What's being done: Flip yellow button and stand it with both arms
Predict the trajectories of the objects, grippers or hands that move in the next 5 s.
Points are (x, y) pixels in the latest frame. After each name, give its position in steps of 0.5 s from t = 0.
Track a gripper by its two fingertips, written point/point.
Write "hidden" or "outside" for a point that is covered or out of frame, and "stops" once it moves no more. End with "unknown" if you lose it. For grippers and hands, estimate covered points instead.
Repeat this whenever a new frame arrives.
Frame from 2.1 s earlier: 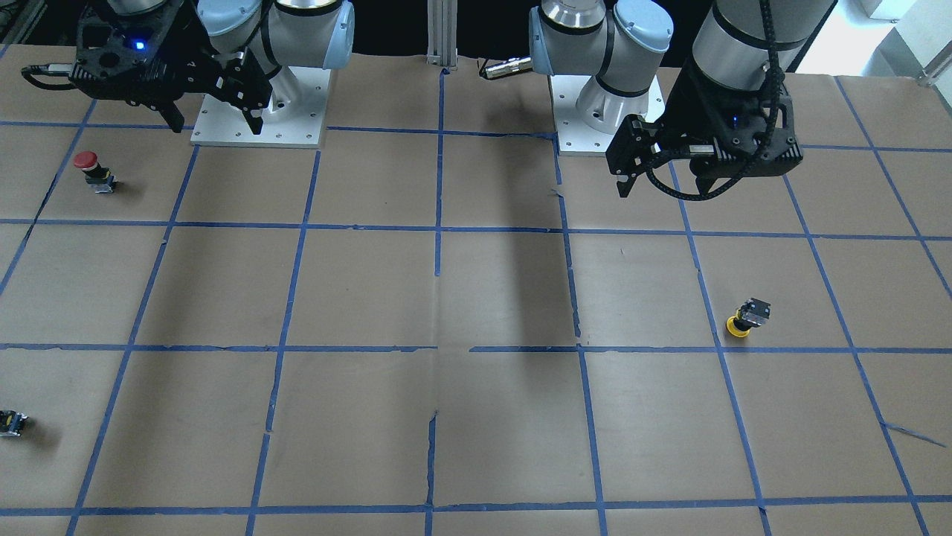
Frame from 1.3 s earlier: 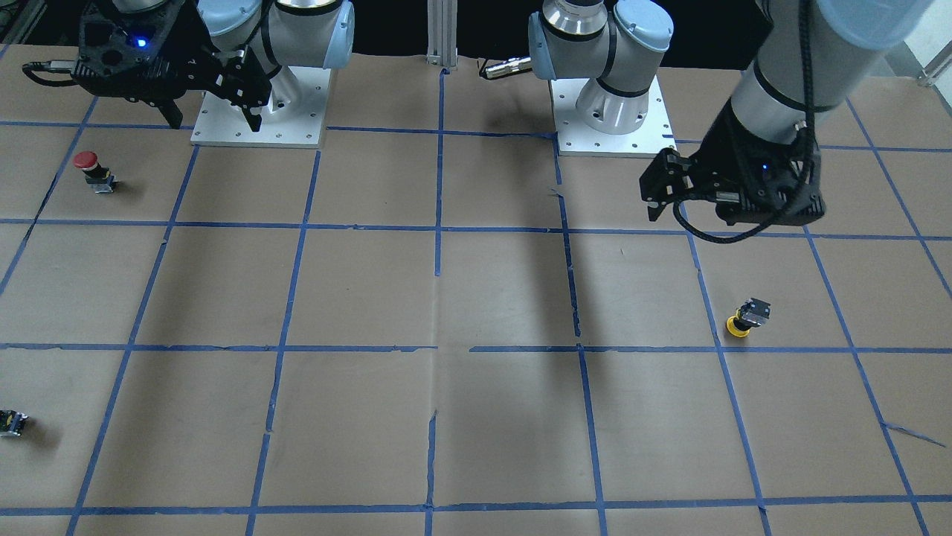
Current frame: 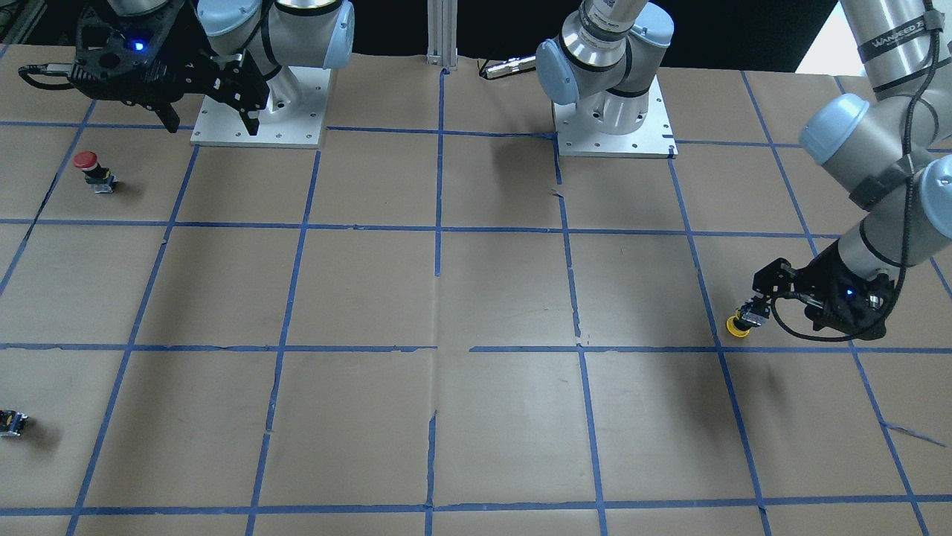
yellow push button: (748, 317) (748, 317) (748, 317) (748, 317) (748, 317) (748, 317) (748, 317) (748, 317) (687, 286) (606, 245) (526, 205)
robot's left gripper: (812, 325)/(757, 305) (781, 324)/(731, 305) (775, 322)/(729, 306) (767, 321)/(732, 309) (768, 323)/(734, 311) (771, 320)/(737, 308) (770, 319)/(739, 308) (765, 317)/(743, 309) (746, 300)/(724, 291) (662, 251)/(647, 241) (548, 208)/(537, 193)
robot's right gripper: (251, 129)/(178, 127) (251, 129)/(179, 126) (252, 129)/(180, 126) (252, 128)/(180, 126) (253, 129)/(181, 126) (251, 128)/(179, 125) (251, 129)/(179, 126) (251, 128)/(179, 126) (251, 128)/(179, 126) (243, 132)/(174, 127) (256, 144)/(210, 128)

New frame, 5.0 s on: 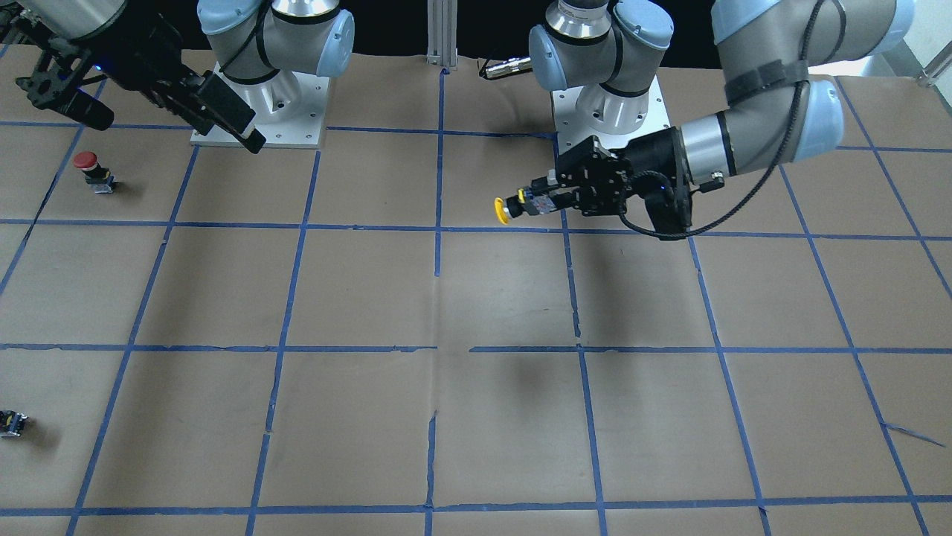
yellow push button: (525, 204) (450, 146) (409, 112) (403, 104) (397, 95) (395, 92) (394, 90) stops
robot's left gripper: (547, 207)/(535, 192) (461, 146)/(453, 125) (424, 114)/(418, 90) (414, 104)/(410, 79) (413, 103)/(409, 78) (413, 98)/(409, 72) (412, 98)/(409, 72) (412, 98)/(408, 72) (412, 98)/(408, 71) (413, 100)/(408, 73) (422, 110)/(414, 61)
robot's right gripper: (257, 144)/(211, 128) (295, 151)/(275, 120) (304, 135)/(306, 90) (324, 145)/(333, 96) (339, 134)/(347, 82) (349, 115)/(356, 64) (367, 108)/(371, 57) (371, 104)/(375, 60) (377, 96)/(379, 73) stops

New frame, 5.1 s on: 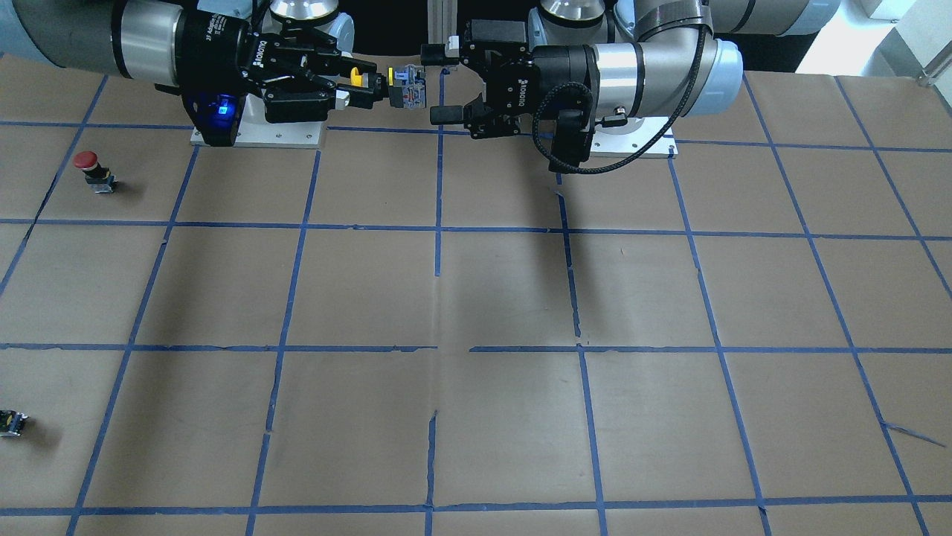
yellow push button: (388, 85) (322, 112) (259, 138) (202, 162) (144, 186) (89, 201) (64, 222) (52, 247) (39, 272) (35, 276) (40, 283)
robot's left gripper: (427, 115)/(418, 61) (495, 182)/(466, 152) (622, 230)/(578, 230) (696, 243)/(640, 251) (676, 241)/(602, 240) (674, 238)/(604, 236) (703, 232)/(632, 235) (712, 224)/(639, 227) (709, 216)/(635, 217) stops
robot's right gripper: (370, 96)/(372, 73) (301, 114)/(300, 94) (253, 145)/(245, 129) (200, 172)/(185, 159) (151, 184)/(127, 176) (100, 194)/(71, 197) (55, 214)/(25, 225) (39, 238)/(12, 254) (46, 257)/(24, 277) (41, 259)/(23, 280) (45, 266)/(29, 287)

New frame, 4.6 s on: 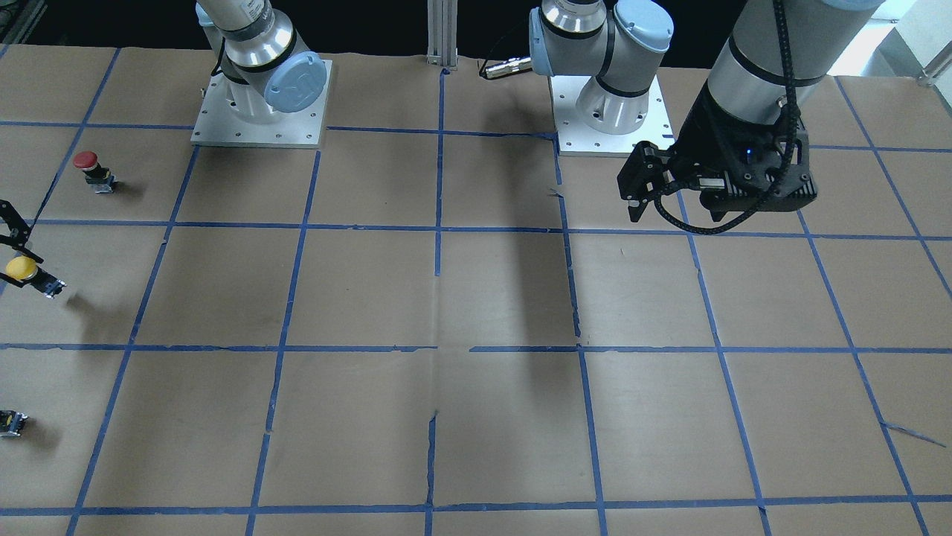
yellow push button: (34, 277) (42, 284) (45, 291) stops
robot's right gripper: (40, 260)/(23, 281) (46, 268)/(31, 288) (51, 272)/(37, 293) (49, 260)/(19, 304) (35, 245)/outside (35, 215)/outside (84, 189)/(22, 189) (158, 166)/(99, 152) (239, 140)/(177, 125) (268, 125)/(204, 111) (266, 133)/(204, 118)

